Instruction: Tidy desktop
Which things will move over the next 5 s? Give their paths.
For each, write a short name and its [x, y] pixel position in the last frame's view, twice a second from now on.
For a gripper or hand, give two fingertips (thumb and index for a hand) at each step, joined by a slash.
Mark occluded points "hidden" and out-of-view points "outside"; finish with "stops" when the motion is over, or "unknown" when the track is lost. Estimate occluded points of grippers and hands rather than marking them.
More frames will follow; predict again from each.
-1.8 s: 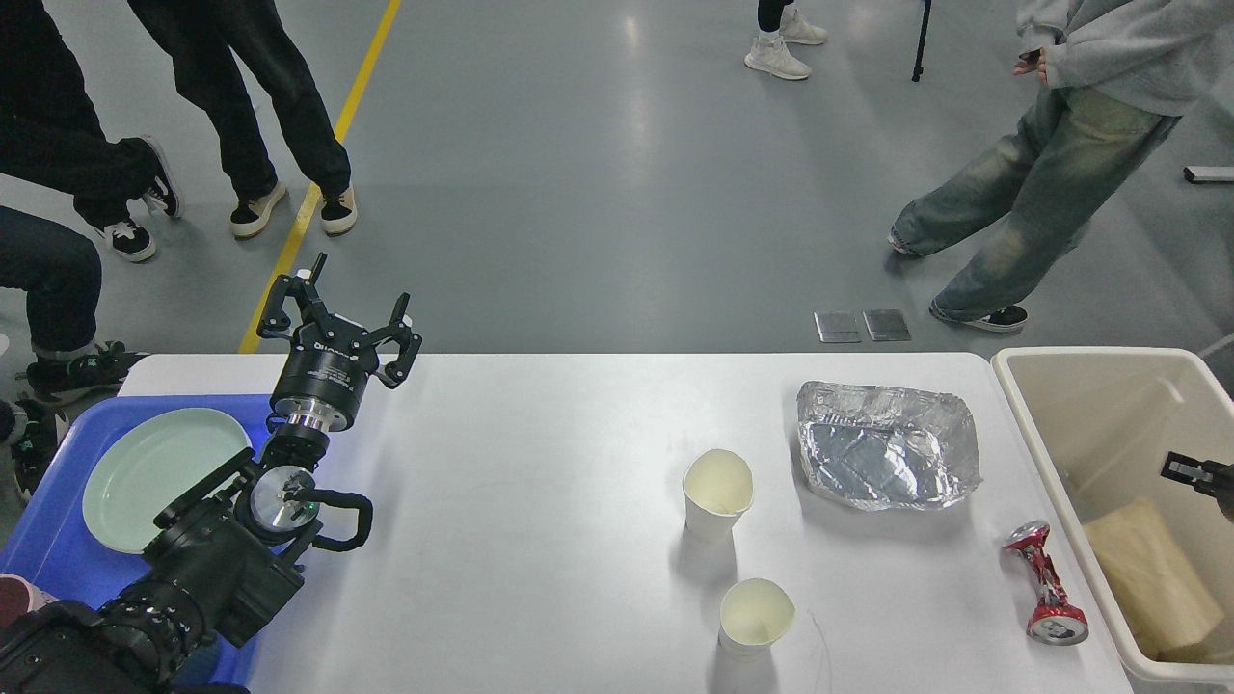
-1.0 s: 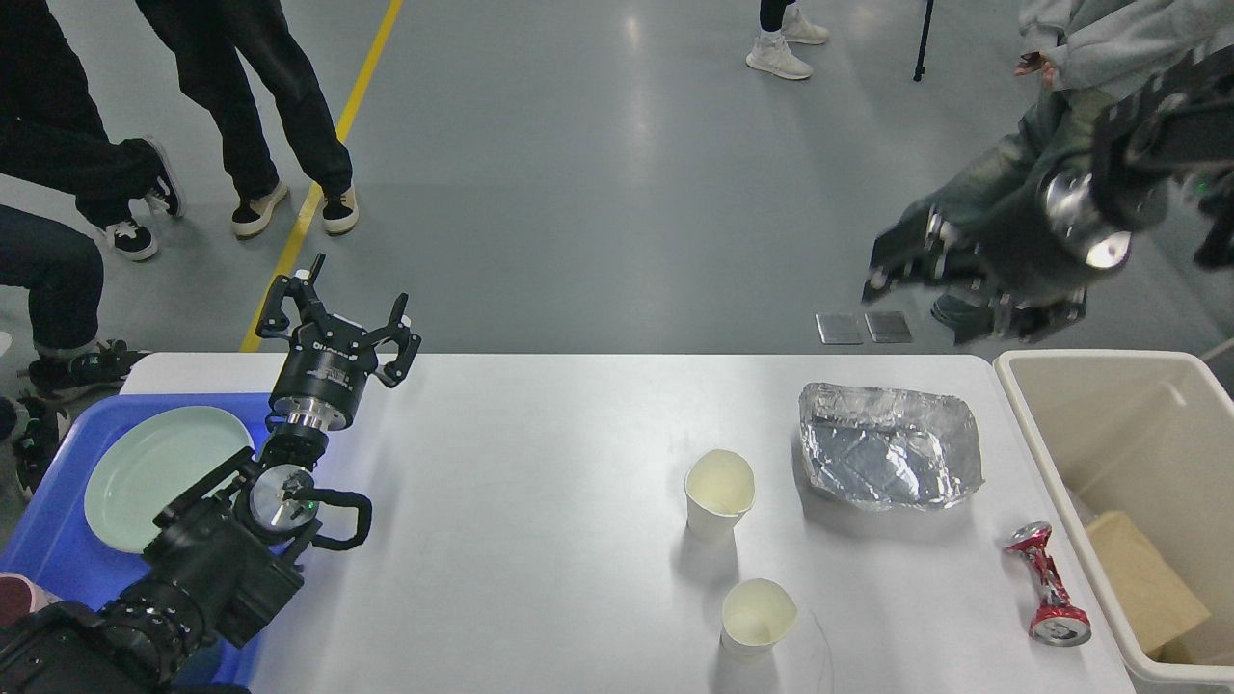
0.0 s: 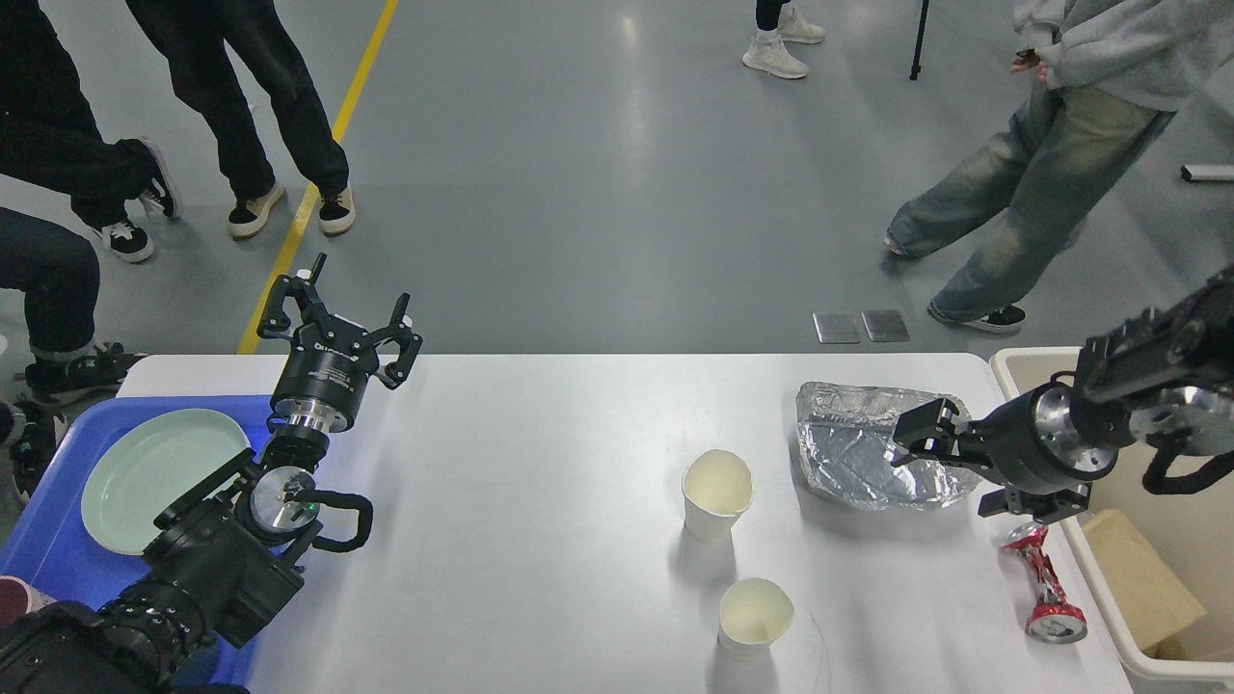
aluminum foil tray: [887, 445] [887, 445] [887, 445] [887, 445] [887, 445] [887, 445] [887, 445] [870, 469] [868, 446] [840, 415] [1037, 395]
robot's right gripper: [899, 451]/[980, 492] [922, 462]/[982, 528] [918, 460]/[979, 526] [919, 461]/[980, 527] [917, 460]/[972, 523] [941, 460]/[987, 523] [920, 497]/[920, 497] [926, 515]/[926, 515] [1016, 432]/[1016, 432] [924, 357]/[924, 357] [1103, 369]/[1103, 369]

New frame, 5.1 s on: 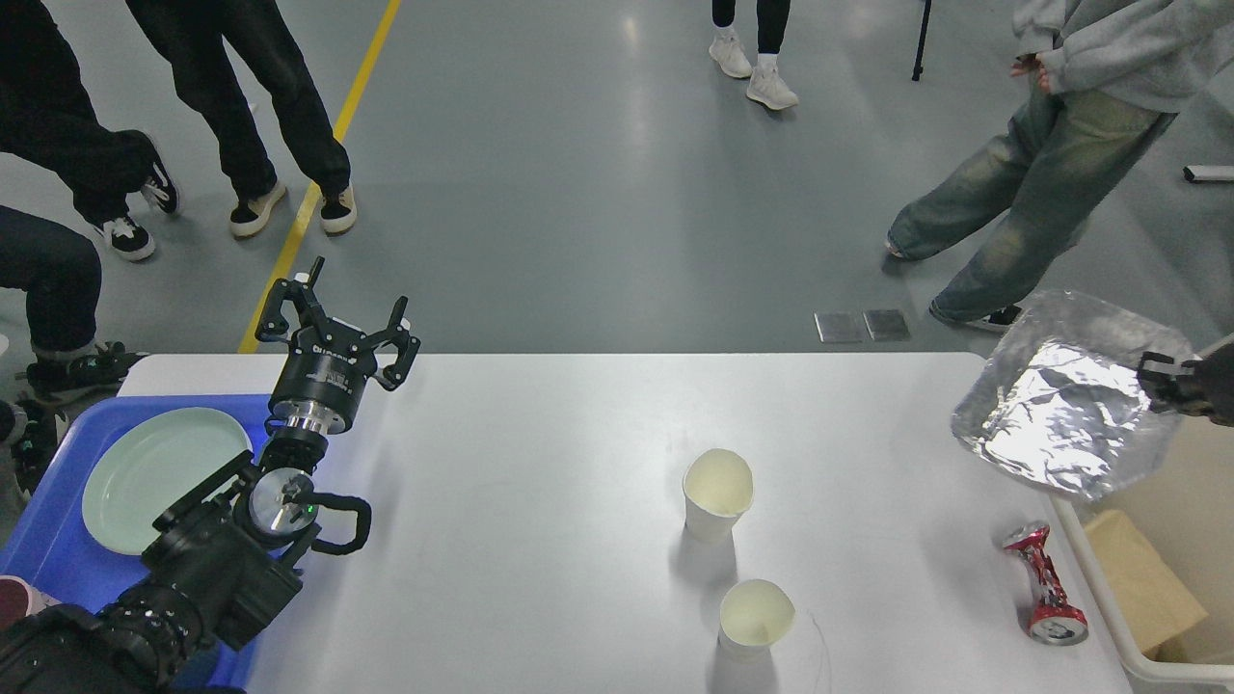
aluminum foil tray: [1072, 393] [1162, 449] [1104, 472] [1084, 516] [1089, 522] [1089, 522] [1089, 522] hidden hidden hidden [1089, 522]
white paper cup: [717, 494] [717, 494] [717, 494] [717, 494] [717, 494] [717, 494] [717, 494] [687, 494] [528, 471] [484, 422] [456, 409]
robot's right gripper: [1142, 387]/[1142, 387] outside outside [1122, 209]/[1189, 257] [872, 366]/[952, 399] [861, 462]/[940, 495] [764, 451]/[825, 495] [746, 486]/[804, 528] [726, 483]/[782, 526] [727, 479]/[783, 523] [776, 387]/[847, 426]

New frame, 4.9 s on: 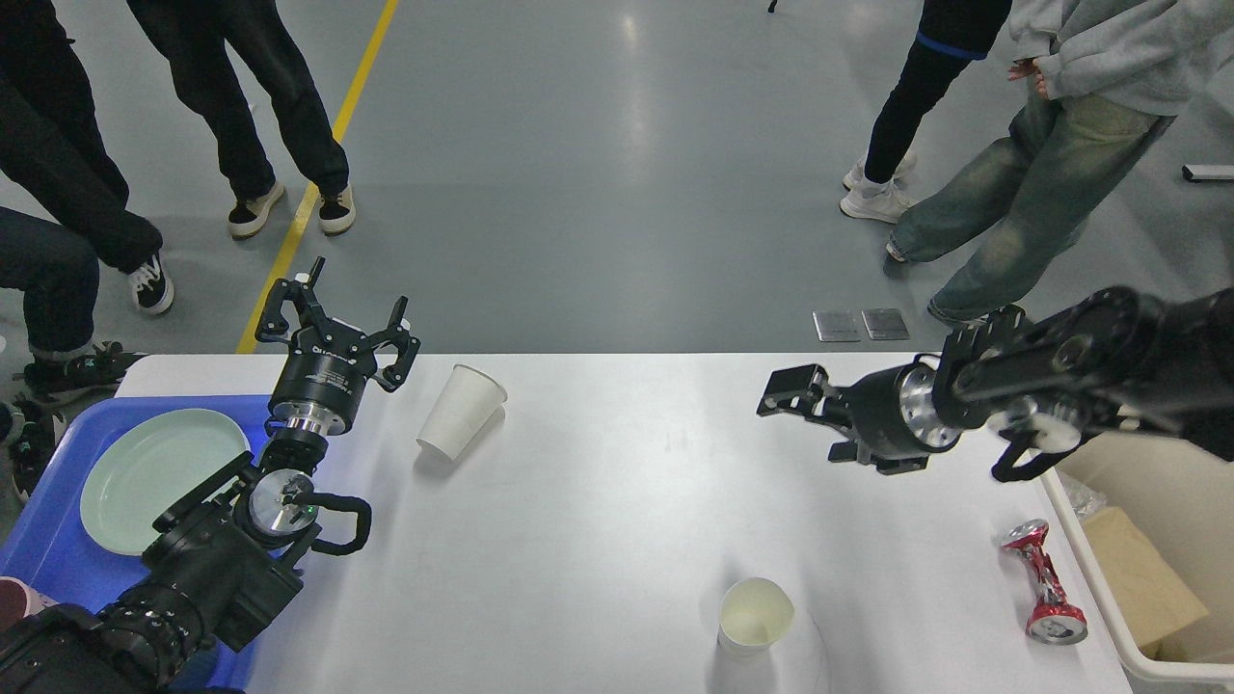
white paper cup: [463, 411] [420, 402] [382, 401] [390, 400] [424, 391] [491, 352] [784, 473] [813, 507] [810, 511] [807, 514] [797, 516]
crushed red can: [1045, 584] [1045, 584] [1045, 584] [1046, 583] [1047, 572] [1047, 518] [973, 374] [1196, 464] hidden hidden hidden
hand on the left: outside outside [102, 114]/[116, 131] [253, 167]/[265, 190] [381, 271]/[383, 308] [492, 290]/[473, 318] [756, 419]/[753, 446] [677, 290]/[674, 313] [658, 212]/[649, 229] [641, 138]/[629, 147] [548, 111]/[536, 116]
hand on the right: outside [93, 29]/[110, 46] [152, 54]/[168, 71] [369, 50]/[375, 64] [461, 75]/[466, 88] [629, 99]/[631, 113] [769, 133]/[766, 149] [876, 196]/[872, 211] [749, 125]/[743, 139] [609, 48]/[602, 60] outside
robot's right gripper: [765, 402]/[830, 444] [937, 399]/[1027, 421] [1019, 540]/[1099, 568] [1037, 585]/[1037, 585] [1039, 570]/[1039, 570] [1028, 508]/[1028, 508] [939, 377]/[939, 377] [1194, 457]/[1194, 457] [1132, 451]/[1220, 476] [1074, 305]/[1152, 333] [869, 205]/[942, 247]

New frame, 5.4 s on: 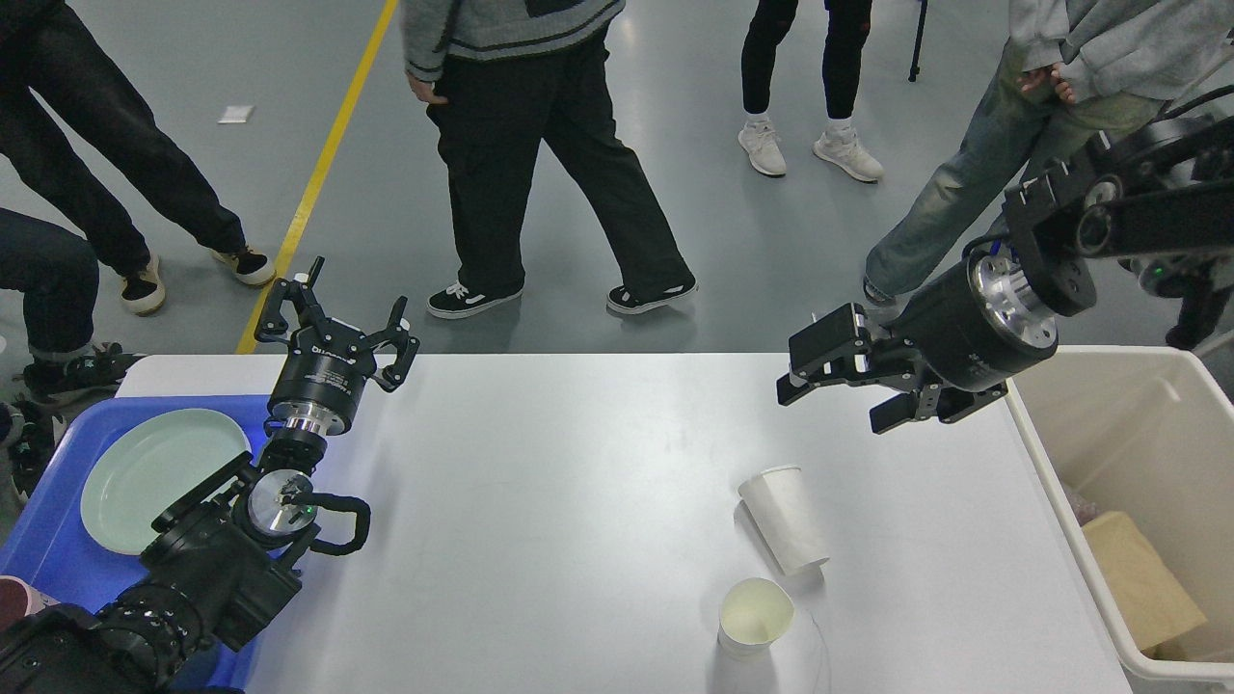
white paper cup: [783, 519] [791, 519] [780, 499] [783, 450] [787, 420] [783, 426] [784, 419] stops
white paper cup: [754, 617] [754, 617] [754, 617] [754, 617] [754, 617] [754, 617] [754, 617] [754, 617] [752, 615] [759, 615] [796, 518]
hand on the left: [442, 98]/[430, 102] [363, 102]/[352, 112] [349, 51]/[341, 63] [324, 46]/[315, 58] [336, 52]/[324, 65] [345, 50]/[334, 64] [339, 52]/[328, 66] [339, 54]/[328, 67] [347, 50]/[336, 66] [354, 50]/[342, 66] [377, 54]/[365, 67]
robot's right gripper: [789, 412]/[872, 437] [775, 472]/[844, 490] [736, 523]/[802, 524] [730, 520]/[794, 521] [743, 469]/[811, 492] [745, 415]/[805, 464] [767, 527]/[848, 543] [755, 584]/[834, 599] [781, 625]/[792, 627] [784, 612]/[784, 612] [820, 546]/[820, 546]

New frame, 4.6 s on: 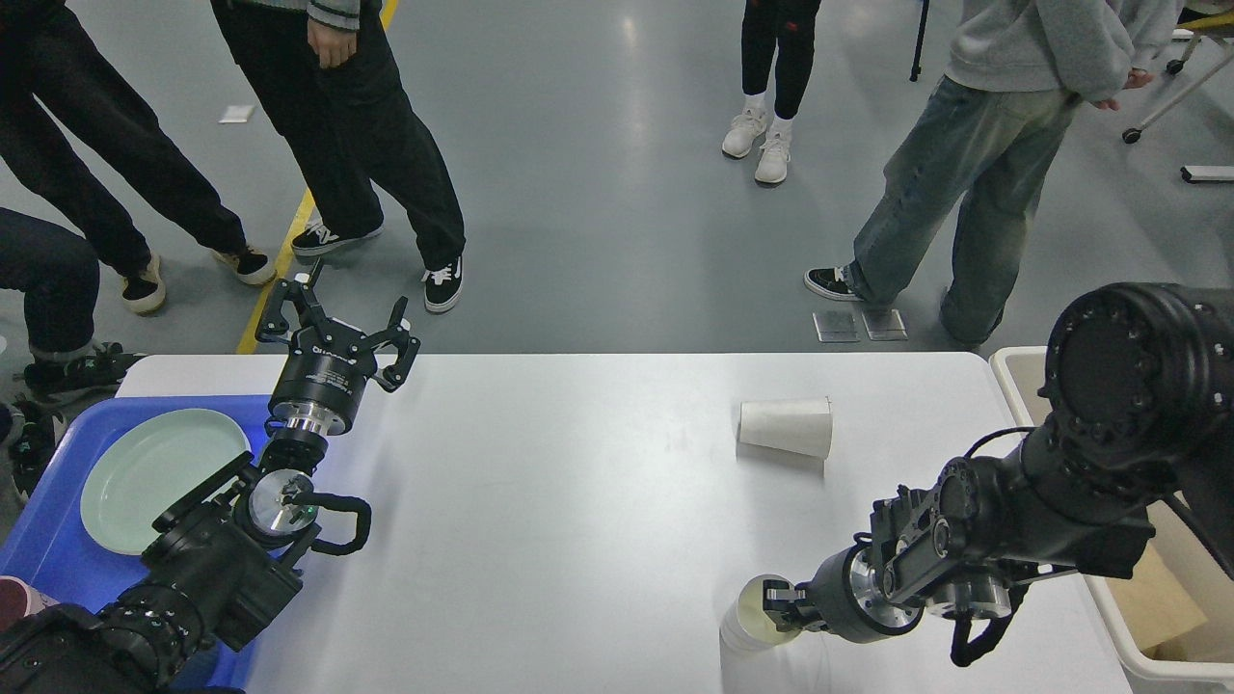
white paper cup: [760, 615] [800, 506] [848, 393] [1095, 444] [1150, 508] [1137, 598] [1130, 623] hidden hidden hidden hidden
hand on the left: [355, 50]/[343, 66] [380, 54]/[368, 67] [268, 22]/[271, 33] [270, 27]/[272, 45] [256, 20]/[259, 37] [237, 7]/[241, 19] [288, 22]/[294, 39] [395, 41]/[401, 58] [437, 92]/[439, 111] [441, 130]/[441, 149] [506, 121]/[505, 138]
hand on the right: outside [222, 12]/[216, 23] [353, 6]/[357, 21] [402, 6]/[409, 21] outside outside outside [553, 25]/[555, 39] [572, 33]/[572, 46] [615, 65]/[616, 80] [709, 113]/[711, 128]
robot's right gripper: [784, 614]/[784, 614] [822, 512]/[822, 512] [848, 399]/[848, 399] [1124, 437]/[1124, 437] [1165, 479]/outside [1105, 398]/[1172, 448] [944, 135]/[998, 199] [761, 349]/[845, 378] [806, 391]/[838, 460] [804, 415]/[812, 485] [789, 436]/[794, 505]

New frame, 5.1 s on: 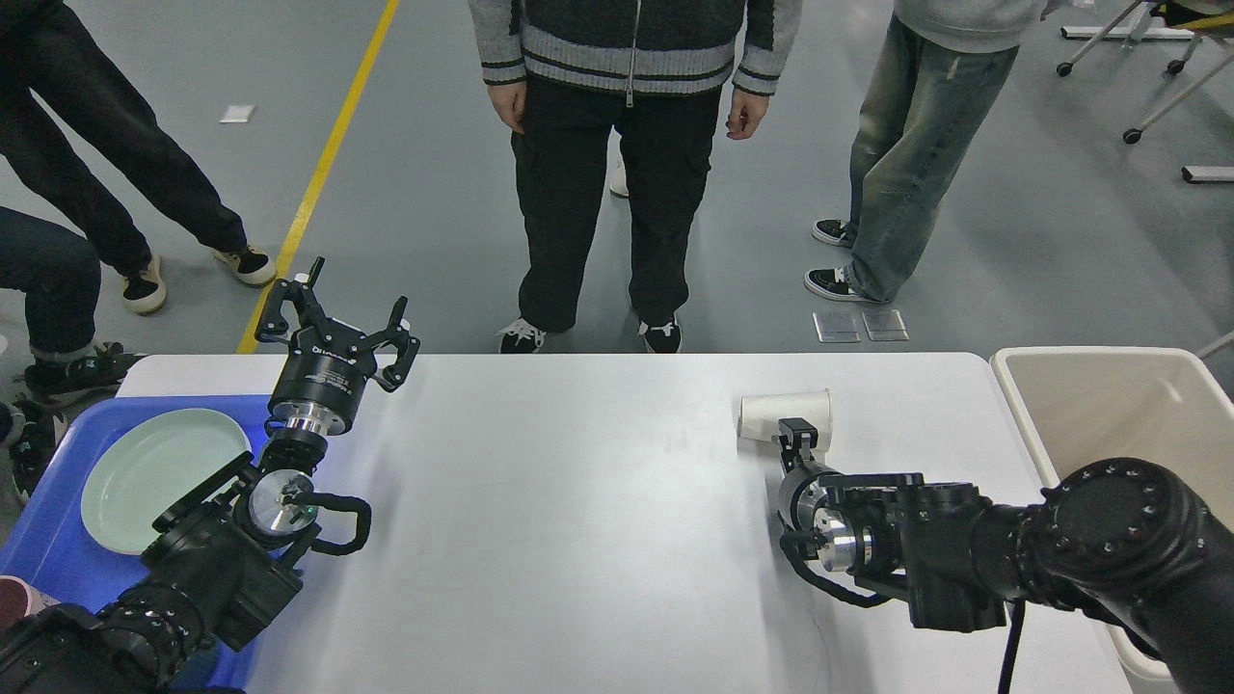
white paper cup: [787, 418] [787, 418] [782, 417] [784, 420] [788, 424] [792, 438] [801, 441] [869, 354] [942, 398] [1154, 446] [1230, 478]
hand on the left: [522, 118]/[521, 133] [534, 134]/[530, 153] [581, 133]/[576, 151] [654, 120]/[648, 136] [667, 117]/[662, 133] [670, 114]/[665, 132] [668, 115]/[663, 133] [621, 104]/[619, 120] outside outside outside
hand on the right: [731, 123]/[733, 139] [781, 220]/[787, 237] [838, 311]/[842, 335] [836, 340]/[835, 369] [824, 351]/[824, 384] [835, 342]/[828, 364] [813, 253]/[819, 265] [698, 224]/[708, 239] [609, 180]/[618, 192] [488, 175]/[501, 188] [420, 172]/[436, 187]
robot's right gripper: [786, 438]/[790, 507] [780, 425]/[780, 494] [826, 358]/[821, 424] [800, 373]/[797, 438] [806, 384]/[802, 449] [796, 428]/[796, 428] [798, 456]/[798, 456] [866, 348]/[866, 348] [888, 414]/[888, 414] [1130, 440]/[1220, 469] [1194, 473]/outside

